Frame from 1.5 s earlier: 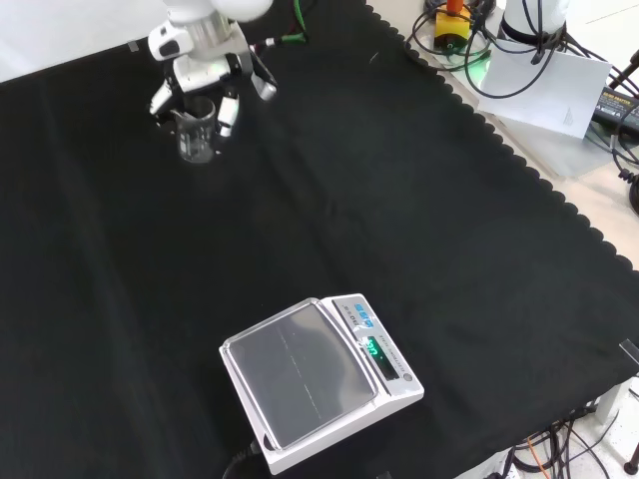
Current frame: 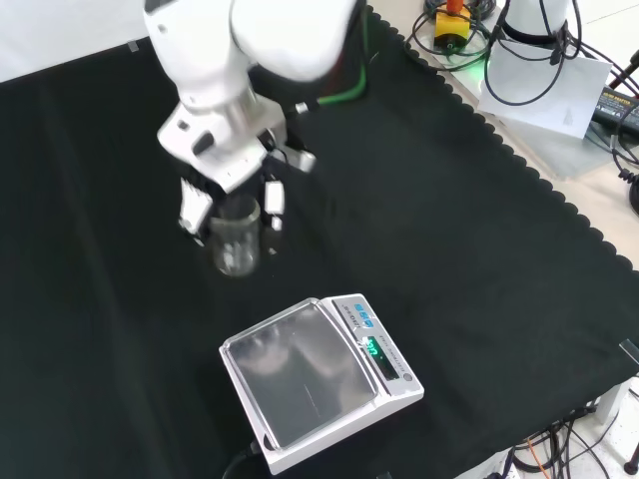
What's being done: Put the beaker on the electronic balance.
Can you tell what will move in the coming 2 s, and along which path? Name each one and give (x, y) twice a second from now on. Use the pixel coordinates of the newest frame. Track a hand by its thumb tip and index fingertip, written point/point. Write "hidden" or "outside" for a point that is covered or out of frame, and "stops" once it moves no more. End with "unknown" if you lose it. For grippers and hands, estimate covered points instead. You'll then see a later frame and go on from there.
clear glass beaker: (236, 236) (271, 274) (297, 303) (310, 320) (318, 330)
five-fingered robot hand: (272, 246)/(208, 242) (305, 280)/(245, 286) (329, 305)/(274, 320) (342, 320)/(289, 338) (349, 329)/(298, 349)

